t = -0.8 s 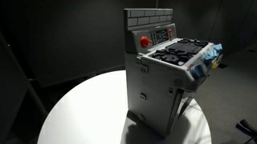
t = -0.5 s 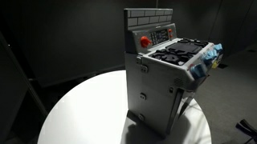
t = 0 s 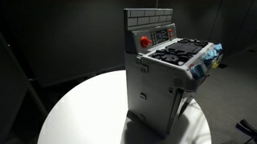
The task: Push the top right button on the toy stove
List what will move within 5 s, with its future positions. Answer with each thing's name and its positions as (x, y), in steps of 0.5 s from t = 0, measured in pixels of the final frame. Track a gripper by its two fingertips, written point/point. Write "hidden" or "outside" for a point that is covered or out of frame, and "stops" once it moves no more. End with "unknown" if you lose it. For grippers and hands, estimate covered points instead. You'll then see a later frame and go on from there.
black robot gripper: outside (243, 0)/(248, 6) (210, 1)/(218, 9) (197, 11)/(211, 15) (199, 14)/(215, 16) (200, 15)/(217, 17) (197, 15)/(214, 17) (188, 22)/(204, 25) (179, 29)/(195, 31) (175, 31)/(191, 34) (173, 31)/(187, 35)

